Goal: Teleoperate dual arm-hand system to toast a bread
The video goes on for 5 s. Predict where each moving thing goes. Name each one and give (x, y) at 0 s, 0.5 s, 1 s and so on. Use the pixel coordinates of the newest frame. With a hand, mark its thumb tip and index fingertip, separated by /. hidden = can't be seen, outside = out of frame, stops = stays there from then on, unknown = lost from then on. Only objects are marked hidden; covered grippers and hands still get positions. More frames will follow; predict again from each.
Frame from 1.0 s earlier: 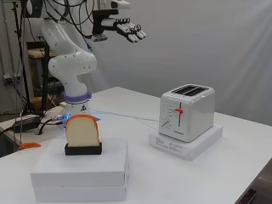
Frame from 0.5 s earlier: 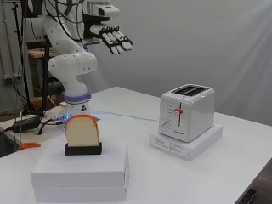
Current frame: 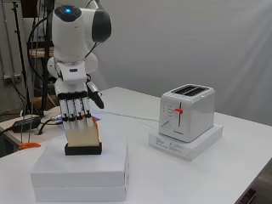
slice of bread: (83, 133) (83, 133) (86, 130) (113, 108) (186, 77) (205, 78) (199, 81) (199, 84) (194, 86) (196, 89) (197, 91)
five-fingered robot hand: (102, 108)/(91, 126) (99, 116)/(89, 137) (90, 117)/(86, 134) (105, 102)/(110, 103) (181, 78)/(190, 70) (203, 81)/(212, 77) (201, 85)/(206, 78) (204, 86)/(208, 81) (200, 88)/(201, 82) (205, 88)/(210, 78) (208, 90)/(215, 78)

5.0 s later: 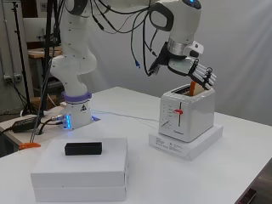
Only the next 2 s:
slice of bread: (197, 91) (197, 91) (197, 91) (196, 98) hidden
red toaster lever: (178, 112) hidden (178, 112) (178, 121) (178, 124)
five-fingered robot hand: (208, 90)/(215, 78) (196, 106)/(203, 115) (181, 106)/(192, 126) (180, 116)/(188, 144) (197, 100)/(204, 117)

